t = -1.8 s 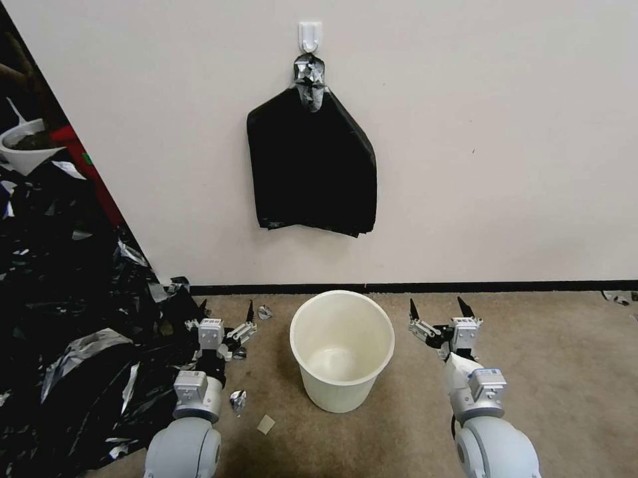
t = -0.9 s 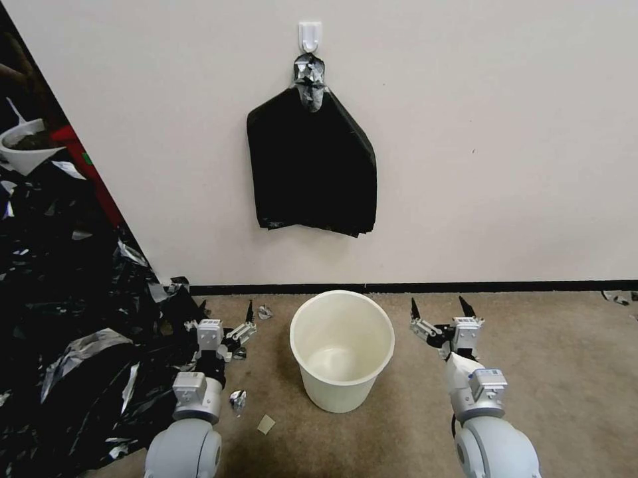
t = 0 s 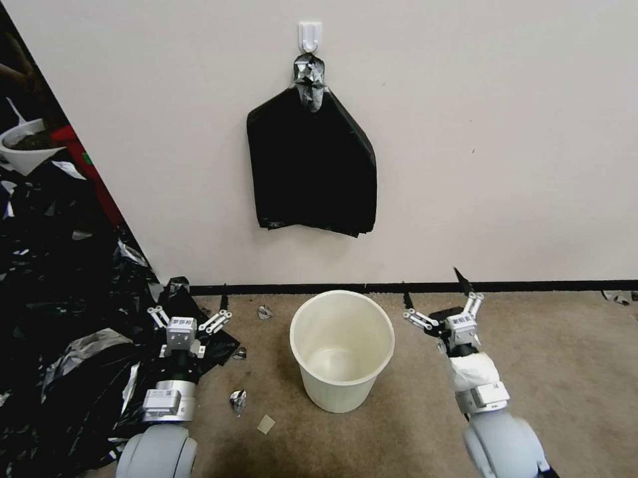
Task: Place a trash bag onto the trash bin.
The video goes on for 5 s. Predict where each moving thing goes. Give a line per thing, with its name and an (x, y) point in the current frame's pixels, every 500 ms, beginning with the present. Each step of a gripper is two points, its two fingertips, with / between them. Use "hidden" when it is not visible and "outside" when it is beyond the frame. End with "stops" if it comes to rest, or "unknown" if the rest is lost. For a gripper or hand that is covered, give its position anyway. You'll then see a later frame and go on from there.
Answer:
robot's left gripper: (174, 283)/(227, 286) (182, 294)/(231, 292) (162, 296)/(214, 294) (153, 297)/(207, 294) (150, 300)/(205, 297) (153, 302)/(207, 299) (156, 303)/(210, 300) (158, 305)/(211, 302) stops
robot's right gripper: (453, 270)/(403, 284) (413, 227)/(382, 218) (333, 134)/(303, 126) (324, 106)/(290, 101) (310, 97)/(285, 94) (314, 92)/(290, 84) (309, 95)/(288, 85) (314, 89)/(296, 75) (310, 81)/(305, 77) (307, 81)/(307, 81) (312, 117)/(312, 117)

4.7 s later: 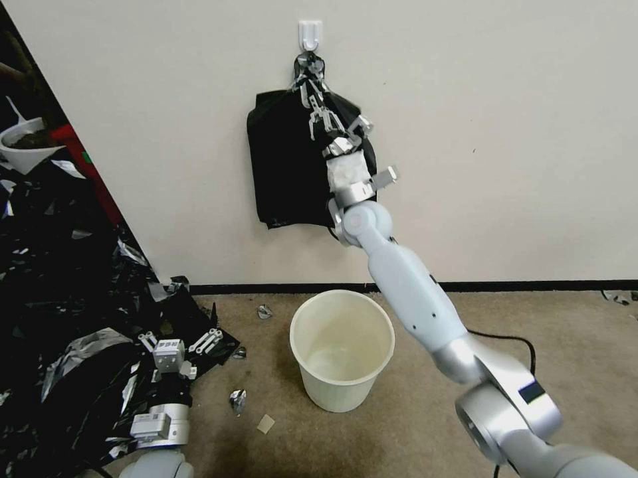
robot's left gripper: (162, 307)/(215, 305) (162, 306)/(214, 304) (164, 294)/(215, 291) (173, 190)/(224, 196) (168, 183)/(218, 190) (162, 177)/(214, 183) (158, 191)/(210, 195) (157, 189)/(209, 192) (165, 177)/(217, 184) (232, 128)/(274, 157) (274, 138)/(308, 172)
robot's right gripper: (308, 81)/(308, 81) (321, 146)/(321, 146) (312, 221)/(312, 221) (311, 183)/(311, 183) (324, 217)/(314, 224) (381, 195)/(345, 205) (359, 145)/(321, 177) (344, 148)/(330, 161) (345, 136)/(345, 136) (345, 144)/(344, 144) (344, 141)/(344, 141)

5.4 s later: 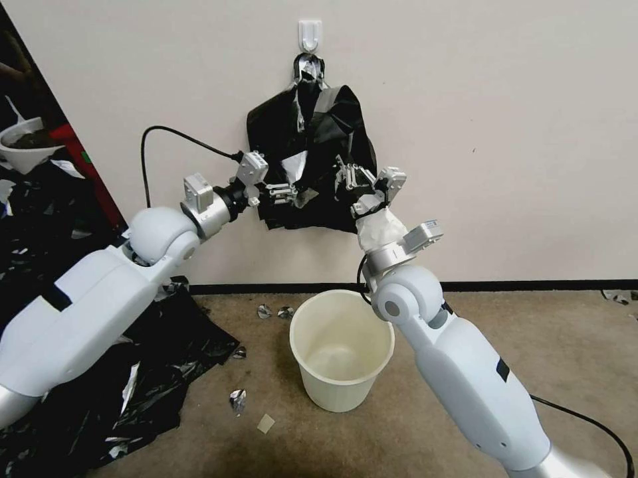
black trash bag: (314, 159) (314, 160) (313, 165) (318, 184) (340, 231) (351, 275) (351, 308) (350, 325) (346, 343) (344, 351) (345, 351)
robot's left gripper: (284, 149)/(312, 176) (291, 169)/(300, 178) (274, 166)/(275, 166) (254, 192)/(254, 192) (282, 206)/(282, 206) (309, 270)/(310, 270) (309, 292)/(309, 292) (318, 330)/(318, 330) (292, 344)/(292, 344) (288, 360)/(288, 360) (289, 361)/(289, 361)
robot's right gripper: (337, 143)/(337, 143) (339, 141)/(338, 141) (359, 159)/(359, 159) (387, 200)/(387, 200) (412, 212)/(411, 211) (407, 245)/(407, 245) (392, 289)/(392, 289) (399, 337)/(398, 337) (393, 376)/(393, 376) (391, 386)/(391, 386) (393, 377)/(393, 377)

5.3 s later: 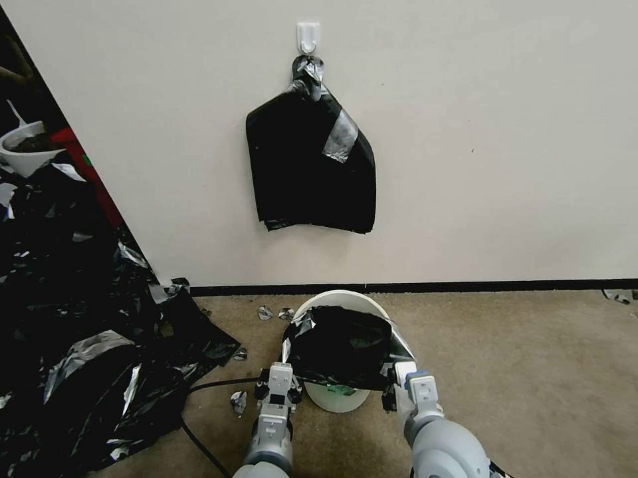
black trash bag: (346, 351) (344, 353) (342, 356) (340, 359) (340, 361) (341, 363) (341, 364) (340, 365) (339, 365) (344, 361) (340, 366)
robot's left gripper: (287, 358)/(287, 358) (279, 369)/(279, 369) (282, 353)/(282, 353) (280, 380)/(280, 380) (287, 368)/(288, 368) (294, 369)/(294, 369) (278, 375)/(287, 380) (259, 373)/(290, 394) (251, 321)/(289, 346) (197, 279)/(241, 282) (192, 283)/(236, 284)
robot's right gripper: (391, 381)/(391, 381) (386, 381)/(386, 381) (388, 380)/(388, 380) (383, 374)/(383, 374) (382, 373)/(382, 373) (386, 374)/(385, 375) (389, 387)/(379, 389) (413, 385)/(373, 392) (396, 303)/(355, 309) (378, 299)/(351, 316) (368, 305)/(355, 313)

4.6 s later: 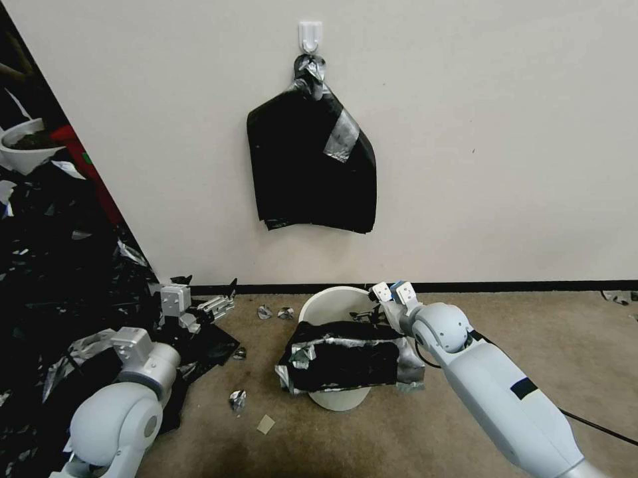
black trash bag: (349, 357) (338, 368) (322, 336) (335, 339) (343, 342) (344, 342) (345, 342) (346, 341) (348, 339) (350, 336) (347, 329)
white trash bin: (348, 347) (339, 351) (342, 333) (360, 341) (371, 346) (371, 346) (371, 346) (369, 346) (363, 348) (357, 350) (348, 343)
robot's left gripper: (192, 279)/(236, 281) (189, 284)/(234, 284) (190, 291)/(235, 288) (197, 292)/(241, 290) (198, 291)/(242, 290) (186, 293)/(230, 290) (231, 303)/(269, 301) (302, 317)/(338, 317) (325, 332)/(346, 332) (317, 345)/(319, 345) (308, 330)/(309, 330)
robot's right gripper: (376, 301)/(352, 317) (366, 304)/(355, 310) (391, 319)/(389, 317) (410, 345)/(405, 341) (419, 310)/(387, 301) (366, 322)/(334, 325) (373, 317)/(364, 318) (382, 308)/(381, 308) (385, 308)/(385, 308) (392, 302)/(392, 302) (415, 297)/(415, 297)

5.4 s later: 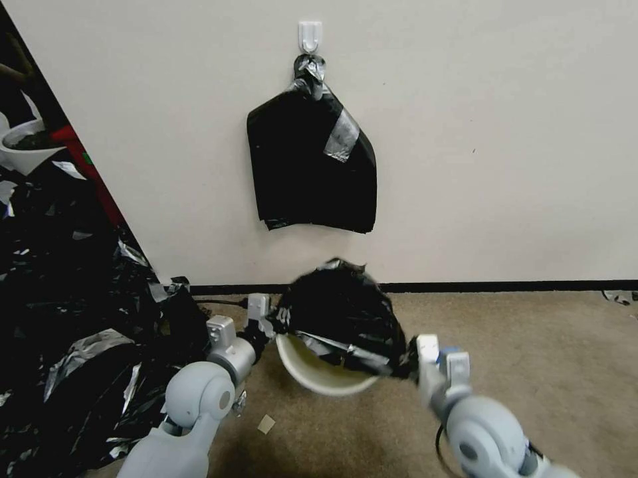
black trash bag: (341, 321) (332, 316) (325, 303) (325, 299) (327, 297) (331, 299) (344, 302) (339, 302) (331, 296) (349, 319) (348, 321)
white trash bin: (338, 334) (330, 319) (324, 307) (323, 302) (324, 299) (330, 300) (343, 302) (339, 297) (331, 295) (349, 322) (348, 324)
robot's left gripper: (295, 296)/(295, 296) (290, 290)/(291, 290) (281, 283)/(282, 283) (280, 284)/(281, 284) (280, 280)/(281, 280) (278, 280)/(279, 280) (297, 287)/(298, 287) (295, 280)/(295, 280) (287, 279)/(287, 278) (304, 303)/(305, 303) (304, 303)/(305, 303)
robot's right gripper: (388, 356)/(388, 356) (378, 347)/(369, 348) (402, 380)/(368, 380) (386, 337)/(342, 361) (367, 339)/(339, 356) (343, 358)/(338, 361) (343, 350)/(342, 350) (343, 365)/(338, 376) (363, 354)/(353, 400) (340, 287)/(325, 288) (365, 305)/(364, 305)

